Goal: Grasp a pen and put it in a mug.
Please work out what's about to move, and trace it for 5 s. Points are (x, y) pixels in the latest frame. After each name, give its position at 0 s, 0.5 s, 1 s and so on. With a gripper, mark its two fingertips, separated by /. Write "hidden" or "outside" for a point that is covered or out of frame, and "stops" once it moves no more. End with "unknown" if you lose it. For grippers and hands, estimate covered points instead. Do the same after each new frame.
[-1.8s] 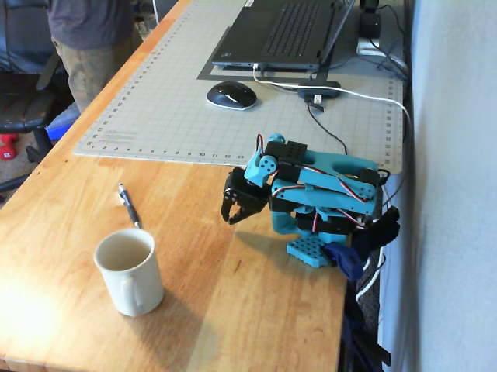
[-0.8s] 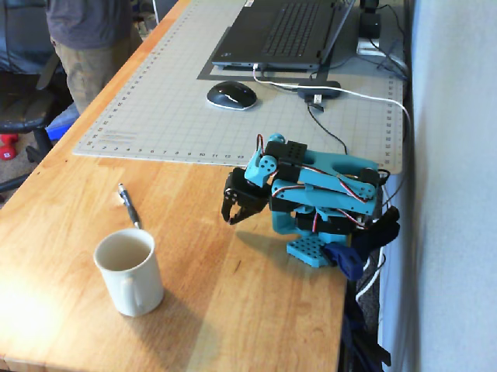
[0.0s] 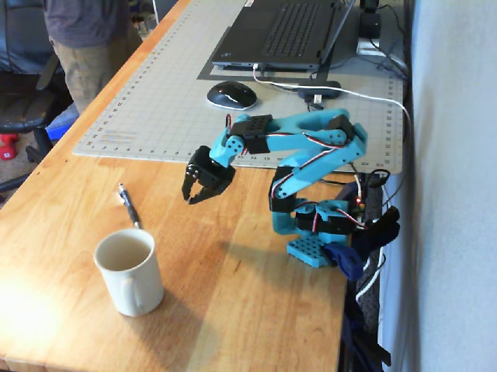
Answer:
blue and silver pen: (130, 206) (130, 206) (130, 206) (130, 206) (130, 206) (130, 206) (130, 206) (130, 206) (123, 195) (115, 182) (105, 169)
gripper: (187, 203)/(187, 203) (157, 193)/(157, 193) (139, 192)/(139, 192) (129, 182)/(128, 182) (127, 184)/(107, 185) (133, 190)/(117, 201) (130, 194)/(116, 207) (135, 205)/(122, 218) (139, 200)/(133, 204) (137, 197)/(134, 199) (108, 167)/(105, 169)

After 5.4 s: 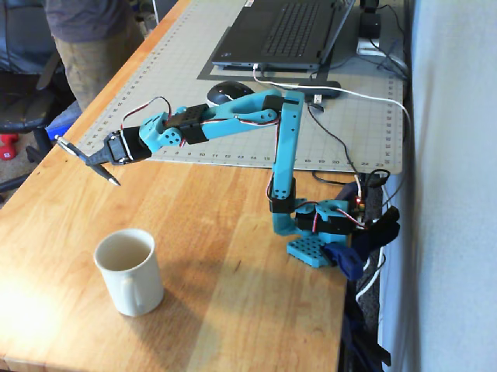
blue and silver pen: (88, 160) (91, 165) (94, 169) (106, 195) (120, 212) (134, 228) (132, 243) (124, 257) stops
gripper: (91, 162)/(88, 162) (90, 157)/(87, 152) (93, 170)/(92, 164) (103, 197)/(103, 194) (111, 182)/(111, 179) (137, 233)/(136, 230) (137, 233)/(136, 228) (137, 234)/(133, 221) (168, 225)/(161, 216) (233, 218)/(223, 215) (229, 231)/(220, 228)

